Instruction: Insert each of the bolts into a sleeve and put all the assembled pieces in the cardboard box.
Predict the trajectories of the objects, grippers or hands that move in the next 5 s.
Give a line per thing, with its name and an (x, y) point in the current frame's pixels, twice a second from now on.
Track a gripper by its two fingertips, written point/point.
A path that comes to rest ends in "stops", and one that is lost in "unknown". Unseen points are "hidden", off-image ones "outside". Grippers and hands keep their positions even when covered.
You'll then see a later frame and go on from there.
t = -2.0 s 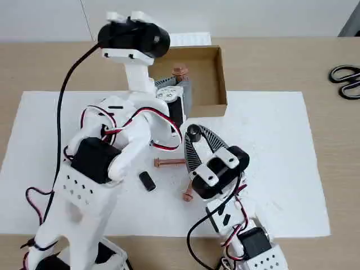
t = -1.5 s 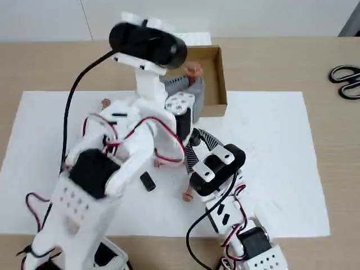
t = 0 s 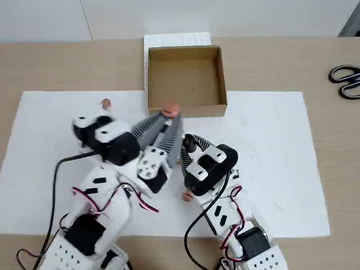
copper bolt: (170, 120) (174, 124) (176, 126) (174, 123) (171, 120) (175, 124) (177, 123) (178, 123) (178, 123) (181, 129) (185, 138)
black sleeve: (190, 143) hidden hidden hidden (190, 137) stops
left gripper: (164, 113)/(179, 115) (168, 115)/(183, 118) (170, 117)/(185, 119) (167, 114)/(182, 116) (164, 111)/(179, 113) (169, 114)/(184, 116) (170, 113)/(186, 116) (170, 113)/(186, 117) (171, 114)/(186, 117) (173, 120)/(189, 123) (177, 129)/(199, 139)
right gripper: (182, 141)/(195, 135) (179, 144)/(191, 139) (177, 146)/(189, 142) (180, 141)/(192, 136) (183, 136)/(195, 129) (183, 133)/(195, 127) stops

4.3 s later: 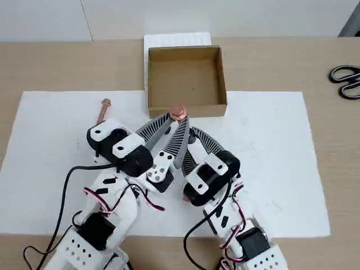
copper bolt: (178, 124) (184, 137) (186, 140) (186, 141) (249, 128) (239, 113) (218, 98) (206, 71) (200, 62) (189, 61) (179, 70)
black sleeve: (190, 136) (190, 137) (189, 137) (189, 138) (249, 128) hidden hidden hidden hidden hidden hidden
cardboard box: (187, 82) (187, 82) (187, 82) (187, 82) (187, 82) (187, 82) (187, 82) (182, 77) (174, 75) stops
left gripper: (171, 114)/(187, 118) (177, 128)/(192, 131) (177, 130)/(210, 150) (135, 94)/(181, 119) (110, 115)/(152, 119) (105, 120)/(147, 123) (106, 122)/(147, 126) stops
right gripper: (182, 133)/(193, 127) (181, 133)/(193, 127) (180, 136)/(193, 128) (179, 137)/(192, 128) (241, 121)/(258, 120) (234, 114)/(249, 112) (212, 101)/(225, 98) (201, 77)/(214, 73) (195, 67)/(208, 62) (184, 66)/(196, 61) (174, 76)/(187, 70)

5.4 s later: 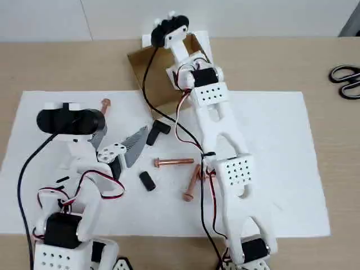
copper bolt: (179, 71) (161, 87) (151, 95) (151, 95) (151, 95) (151, 95) hidden hidden hidden (151, 95) (151, 95)
black sleeve: (152, 136) (152, 136) (152, 136) (152, 136) (149, 137) (148, 138) (149, 136) (158, 139) (171, 144) (182, 148) (183, 148)
right gripper: (174, 76)/(187, 70) (158, 94)/(177, 87) (162, 112)/(184, 109) (153, 129)/(178, 133) (147, 130)/(171, 134) (143, 128)/(166, 133) (151, 127)/(173, 133) (152, 124)/(177, 127) (164, 123)/(193, 126) (174, 124)/(207, 126) (180, 133)/(208, 129)

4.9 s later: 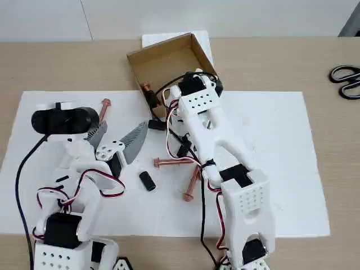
black sleeve: (183, 148) (183, 148) (183, 149) (185, 148) (188, 146) (199, 112) hidden hidden (295, 144) (304, 168) (298, 177)
left gripper: (105, 121)/(147, 121) (105, 121)/(147, 121) (105, 121)/(147, 121) (105, 121)/(147, 121) (105, 121)/(147, 121) (113, 122)/(155, 125) (135, 137)/(175, 146) (157, 136)/(196, 151) (186, 113)/(224, 123) (188, 135)/(214, 160) (194, 151)/(196, 183)
right gripper: (179, 132)/(209, 129) (181, 136)/(205, 131) (178, 140)/(200, 135) (179, 142)/(197, 139) (183, 142)/(196, 144) (193, 109)/(206, 113) (193, 101)/(207, 101) (239, 114)/(254, 117) (287, 140)/(303, 148) (295, 164)/(310, 172) (289, 172)/(304, 181)

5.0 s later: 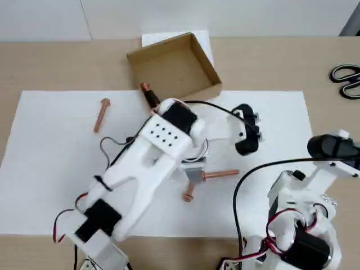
copper bolt: (218, 174) (218, 174) (218, 174) (218, 174) (218, 175) (218, 175) hidden hidden (205, 129) (207, 136) (210, 147)
left gripper: (194, 151)/(196, 183) (203, 156)/(204, 188) (213, 161)/(211, 192) (213, 165)/(212, 190) (214, 170)/(213, 188) (214, 173)/(214, 185) (214, 159)/(215, 169) (211, 141)/(211, 150) (209, 129)/(208, 139) (209, 120)/(211, 127) (209, 113)/(215, 117)

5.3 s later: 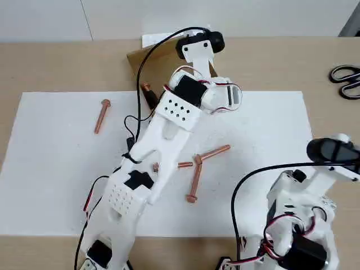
copper bolt: (212, 154) (212, 154) (212, 154) (212, 154) (212, 154) (213, 154) hidden hidden hidden (102, 140) (102, 139)
left gripper: (209, 109)/(217, 111) (194, 129)/(204, 144) (191, 141)/(202, 161) (196, 146)/(206, 169) (202, 147)/(210, 165) (202, 142)/(207, 151) (192, 119)/(198, 126) (183, 97)/(190, 101) (144, 115)/(148, 122) (105, 134)/(106, 143) (103, 133)/(105, 142)

